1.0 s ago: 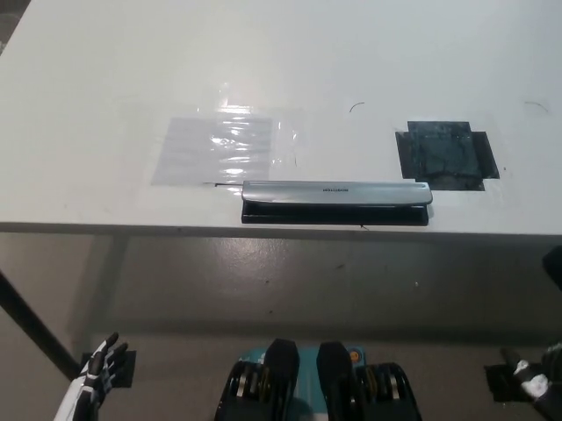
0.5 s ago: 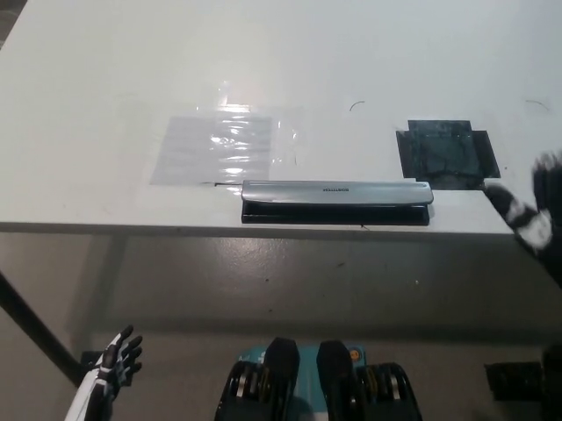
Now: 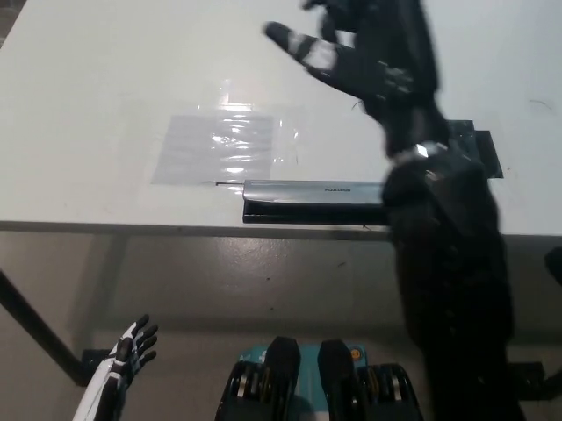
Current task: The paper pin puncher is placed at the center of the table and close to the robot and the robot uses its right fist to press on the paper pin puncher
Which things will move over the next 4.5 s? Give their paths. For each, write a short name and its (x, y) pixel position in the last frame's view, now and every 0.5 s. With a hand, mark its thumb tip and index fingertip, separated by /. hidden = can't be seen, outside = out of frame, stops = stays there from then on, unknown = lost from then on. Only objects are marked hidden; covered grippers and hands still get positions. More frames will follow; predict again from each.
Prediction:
right robot hand: (266, 28)/(304, 6) (242, 88)/(274, 78) (244, 127)/(272, 121) (267, 147)/(291, 140) (270, 152)/(293, 145) (268, 162)/(295, 162) (272, 158)/(297, 153) (314, 125)/(358, 135) (391, 177)/(441, 182) (434, 375)/(471, 378)

